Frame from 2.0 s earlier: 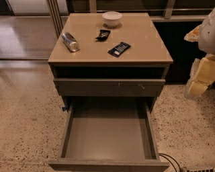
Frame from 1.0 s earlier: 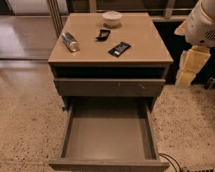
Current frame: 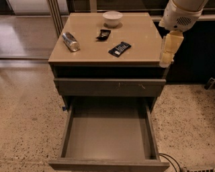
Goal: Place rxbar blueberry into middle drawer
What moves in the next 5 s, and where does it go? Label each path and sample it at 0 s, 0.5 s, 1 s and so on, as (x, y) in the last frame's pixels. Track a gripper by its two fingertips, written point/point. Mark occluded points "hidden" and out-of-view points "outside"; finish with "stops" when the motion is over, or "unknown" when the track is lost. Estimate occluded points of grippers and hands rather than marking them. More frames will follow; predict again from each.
robot gripper with yellow fingers: (164, 66)/(159, 25) (151, 62)/(150, 24) (145, 58)/(144, 20) (142, 53)/(138, 16) (136, 54)/(127, 19) (130, 53)/(119, 20) (129, 55)/(119, 24) (127, 59)/(119, 28) (124, 60)/(117, 31) (120, 60)/(114, 34) (117, 60)/(112, 37)

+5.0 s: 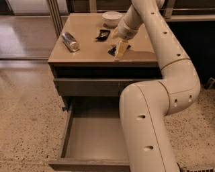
blue RXBAR blueberry bar: (119, 49) (120, 48) (119, 47) (116, 46) (113, 41) (113, 42) (111, 40) (107, 53) (107, 57) (108, 64) (111, 77)
robot gripper with yellow fingers: (117, 60)/(112, 37) (114, 54)/(111, 45) (113, 50)/(111, 46) (112, 46)/(111, 44) (110, 38)/(109, 36) (111, 33)/(110, 30) (111, 31)/(109, 28) (106, 43)/(104, 40) (105, 48)/(104, 45) (107, 54)/(106, 51) (112, 67)/(111, 63)

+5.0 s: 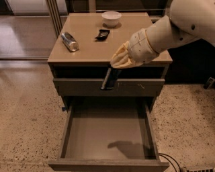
blue RXBAR blueberry bar: (111, 77) (117, 91) (117, 102) (115, 108) (115, 115) (115, 126) (114, 136) (111, 140) (109, 140) (107, 133) (106, 127)
robot gripper with yellow fingers: (112, 67)/(111, 63) (117, 82)/(115, 79) (117, 94)/(116, 90) (115, 101)/(114, 98) (115, 110)/(114, 107) (115, 121)/(114, 119) (115, 132)/(114, 129) (111, 138)/(110, 136) (110, 138)/(109, 135) (107, 131)/(106, 128) (104, 124)/(104, 121)

